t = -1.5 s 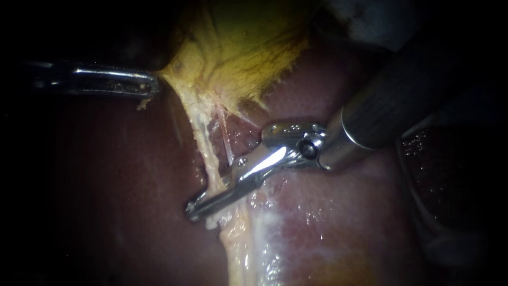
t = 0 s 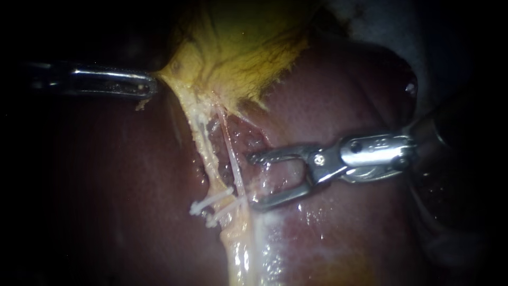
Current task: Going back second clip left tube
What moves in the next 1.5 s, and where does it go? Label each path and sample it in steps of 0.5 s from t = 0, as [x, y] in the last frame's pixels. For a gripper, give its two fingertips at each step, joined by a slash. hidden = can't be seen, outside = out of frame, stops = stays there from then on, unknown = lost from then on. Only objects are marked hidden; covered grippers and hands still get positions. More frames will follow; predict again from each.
yellow-green gallbladder: [237, 49] [237, 49] [242, 48] [249, 46]
pale yellow tube: [207, 156] [207, 156] [213, 158] [222, 161]
left gripper: [157, 79]/[156, 90] [156, 79]/[155, 91] [170, 86]/[168, 98] [189, 97]/[187, 110]
right gripper: [249, 159]/[253, 206] [283, 142]/[287, 191] [303, 133]/[305, 184] [311, 137]/[313, 188]

